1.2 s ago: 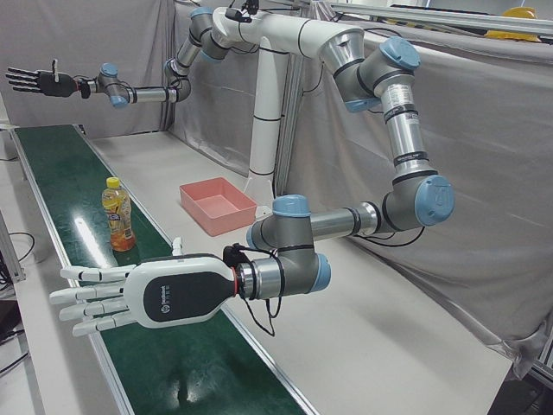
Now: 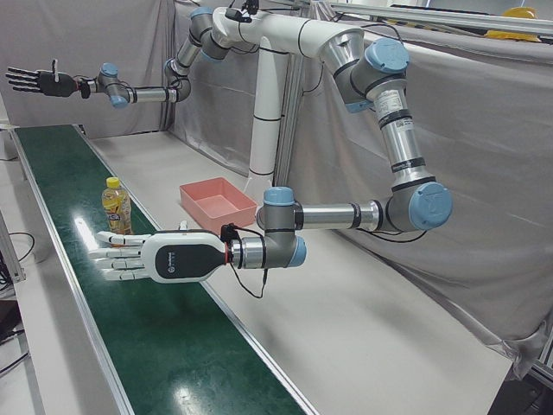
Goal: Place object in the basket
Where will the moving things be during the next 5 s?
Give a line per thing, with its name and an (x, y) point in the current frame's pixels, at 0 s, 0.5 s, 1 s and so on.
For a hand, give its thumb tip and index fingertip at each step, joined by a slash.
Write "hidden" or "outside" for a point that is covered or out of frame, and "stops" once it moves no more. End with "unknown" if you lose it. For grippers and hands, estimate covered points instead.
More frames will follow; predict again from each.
orange drink bottle with yellow cap: (118, 215) (118, 215) (118, 215) (118, 215) (119, 215) (119, 215) (126, 206) (151, 191) (180, 175) (205, 164) (217, 170)
right white robot hand: (184, 222)/(98, 235) (174, 213)/(91, 224) (163, 203)/(84, 213) (153, 196)/(78, 205) (143, 196)/(76, 205) (132, 196)/(91, 207) (134, 189)/(104, 198) (157, 178)/(131, 184) (186, 166)/(163, 170) (211, 159)/(191, 162) (224, 164)/(204, 168)

